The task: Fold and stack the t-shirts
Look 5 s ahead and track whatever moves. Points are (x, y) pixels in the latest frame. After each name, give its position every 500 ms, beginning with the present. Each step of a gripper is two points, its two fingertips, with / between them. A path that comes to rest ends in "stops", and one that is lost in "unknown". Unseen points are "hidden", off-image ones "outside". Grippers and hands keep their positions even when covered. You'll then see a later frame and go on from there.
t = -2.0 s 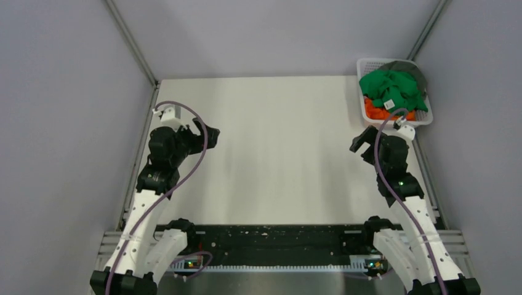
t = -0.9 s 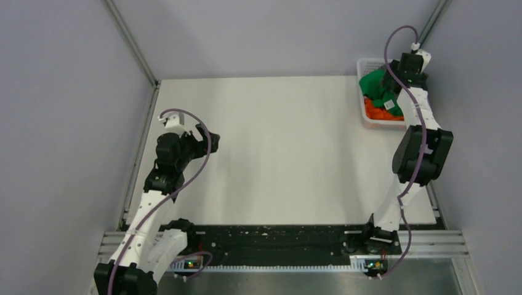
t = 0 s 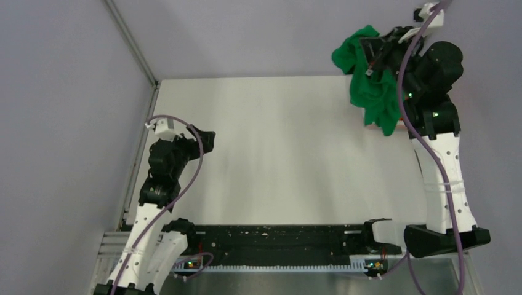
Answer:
green t-shirt: (374, 81) (245, 124) (277, 166) (277, 166) (278, 166) (279, 166) (276, 165) (270, 140) (273, 146) (269, 158) (271, 159)
robot's left gripper: (194, 139)/(213, 132) (188, 141)/(207, 132) (186, 145)/(205, 134) (199, 168)/(217, 156) (212, 163)/(227, 152) (225, 155)/(225, 155) (219, 154)/(219, 154) (186, 118)/(186, 118) (150, 120)/(150, 120) (183, 90)/(183, 90) (205, 106)/(216, 99)
robot's right gripper: (362, 38)/(363, 38) (268, 78)/(269, 78) (323, 140)/(347, 139) (326, 150)/(352, 152) (311, 165)/(332, 167) (305, 159)/(320, 161) (310, 154)/(311, 154) (346, 95)/(346, 95) (379, 90)/(379, 90) (340, 91)/(340, 91) (313, 107)/(318, 108)

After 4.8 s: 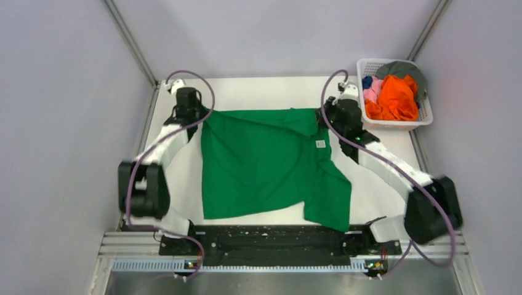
green t-shirt: (272, 163) (268, 152) (268, 152) (268, 152) (268, 152) (268, 152) (268, 152) (267, 152) (266, 152) (260, 141) (264, 141)
robot's left gripper: (202, 109)/(202, 109) (202, 103)/(219, 92) (194, 165)/(213, 150) (197, 202)/(210, 189) (201, 192)/(209, 184) (208, 184)/(208, 184) (205, 185)/(205, 185) (203, 185)/(203, 185) (204, 184)/(204, 184) (195, 138)/(195, 138) (152, 103)/(152, 103)
robot's right gripper: (317, 109)/(317, 109) (312, 90)/(332, 95) (332, 132)/(352, 141) (331, 148)/(352, 159) (333, 148)/(353, 159) (333, 150)/(354, 161) (321, 176)/(343, 180) (331, 208)/(345, 211) (331, 207)/(331, 207) (337, 135)/(337, 135) (415, 63)/(415, 63)

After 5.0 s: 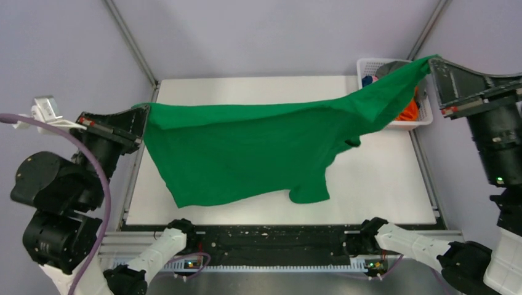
green t-shirt: (265, 143) (314, 163) (285, 170) (275, 163) (275, 154) (272, 148) (271, 147) (271, 151) (273, 160) (274, 169) (274, 169)
robot's left gripper: (147, 103)/(147, 103) (143, 110)/(143, 110) (192, 99)/(192, 99) (200, 117)/(200, 117) (206, 103)/(206, 103) (211, 95)/(219, 80) (211, 111)/(225, 97) (207, 155)/(222, 141) (204, 178)/(219, 162) (202, 168)/(217, 152) (217, 130)/(229, 114)
robot's right gripper: (432, 55)/(432, 56) (478, 52)/(479, 52) (368, 53)/(368, 53) (346, 79)/(346, 79) (337, 78)/(337, 78) (315, 65)/(334, 72) (309, 102)/(330, 106) (301, 159)/(323, 161) (315, 181)/(337, 187) (311, 168)/(334, 172) (297, 165)/(318, 167)

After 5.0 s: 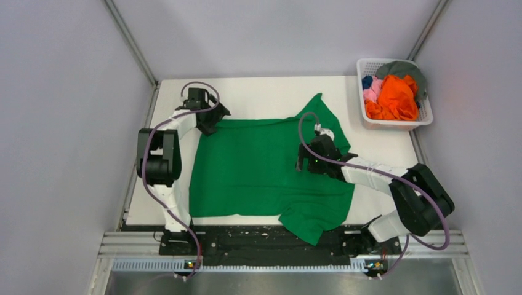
robot's left gripper: (217, 130)/(229, 114) (221, 118)/(232, 102) (217, 89)/(227, 73) (216, 124)/(234, 111) (215, 164)/(232, 151) (215, 163)/(232, 151) (215, 164)/(232, 151) (214, 163)/(232, 151) (214, 164)/(231, 153) (213, 164)/(231, 153) (208, 146)/(227, 135)
robot's right gripper: (297, 165)/(318, 167) (296, 163)/(317, 164) (298, 163)/(320, 164) (305, 133)/(326, 137) (288, 116)/(308, 121) (285, 110)/(303, 115) (281, 76)/(299, 82) (289, 84)/(309, 88) (287, 101)/(305, 105) (282, 80)/(300, 85) (302, 93)/(323, 96)

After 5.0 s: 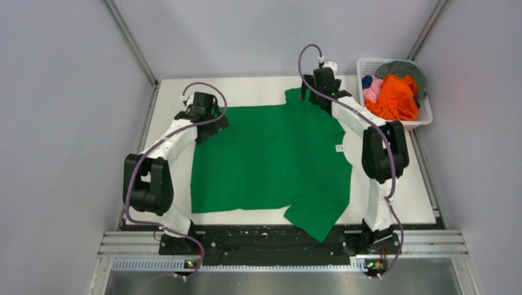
green t-shirt: (275, 161) (276, 156) (277, 150) (277, 144) stops
robot's left gripper: (206, 139)/(225, 127) (208, 130)/(225, 119) (210, 113)/(225, 101) (202, 131)/(219, 118) (188, 197)/(203, 182) (195, 191)/(201, 185) (199, 184)/(202, 182) (201, 180)/(201, 180) stops
robot's right gripper: (304, 96)/(325, 99) (307, 119)/(328, 122) (310, 104)/(329, 109) (316, 115)/(338, 119) (328, 148)/(351, 154) (329, 146)/(352, 152) (330, 146)/(353, 152) (329, 149)/(351, 155) (310, 199)/(331, 195) (315, 217)/(332, 213) (323, 212)/(323, 212)

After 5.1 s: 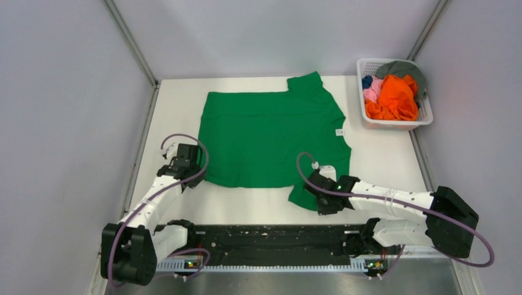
green t-shirt: (277, 142) (276, 135) (275, 125) (275, 123) (274, 122) (274, 124) (276, 131) (278, 157) (278, 168) stops
robot's left gripper: (201, 178)/(201, 178) (203, 162)/(203, 162) (200, 138)/(200, 138) (198, 131)/(207, 123) (198, 142)/(215, 128) (209, 144)/(226, 131) (211, 144)/(227, 132) (208, 179)/(226, 166) (205, 201)/(221, 184) (202, 203)/(218, 187) (194, 154)/(212, 140)
robot's right gripper: (324, 210)/(324, 210) (322, 166)/(322, 166) (328, 135)/(328, 135) (321, 114)/(326, 115) (312, 132)/(333, 136) (281, 125)/(299, 127) (287, 132)/(305, 134) (291, 164)/(311, 165) (292, 170)/(312, 171) (294, 172)/(314, 172) (296, 119)/(317, 122)

